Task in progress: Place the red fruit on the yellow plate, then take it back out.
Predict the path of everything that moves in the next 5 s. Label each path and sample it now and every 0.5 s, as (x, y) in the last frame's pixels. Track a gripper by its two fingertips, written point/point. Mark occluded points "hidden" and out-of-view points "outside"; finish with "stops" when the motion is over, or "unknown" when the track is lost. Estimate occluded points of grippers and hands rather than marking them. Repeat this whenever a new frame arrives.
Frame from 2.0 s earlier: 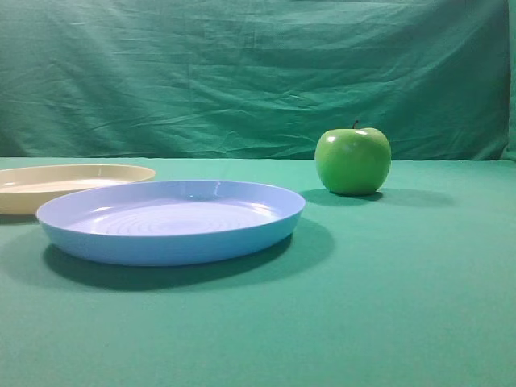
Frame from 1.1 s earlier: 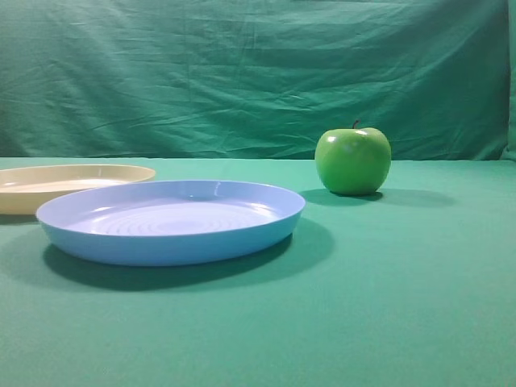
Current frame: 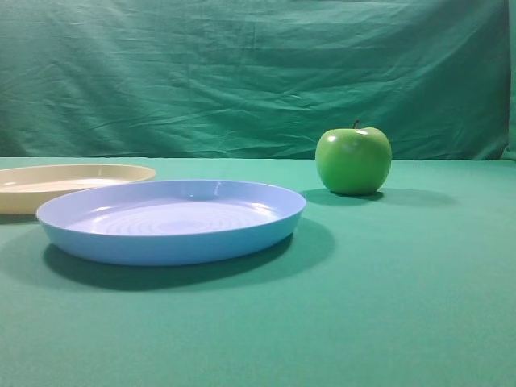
red fruit: hidden hidden hidden hidden hidden hidden (203, 5) (134, 76) (73, 141) (58, 169) (58, 169)
black robot gripper: outside outside outside outside outside outside (172, 19)/(224, 6) (97, 92)/(161, 77) (39, 138)/(108, 124) (68, 52)/(110, 58) outside

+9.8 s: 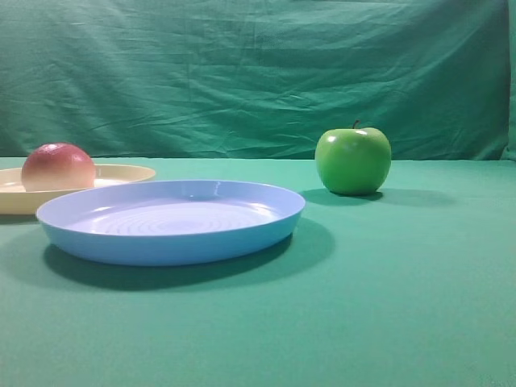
red fruit: (58, 169) (58, 169) (58, 169) (58, 169) (58, 169) (58, 169) (58, 169) (65, 169) (84, 117) hidden hidden
black robot gripper: outside outside outside outside outside (0, 97)/(85, 113) (17, 155)/(102, 144) (32, 184)/(98, 175) (64, 136)/(112, 124) outside outside

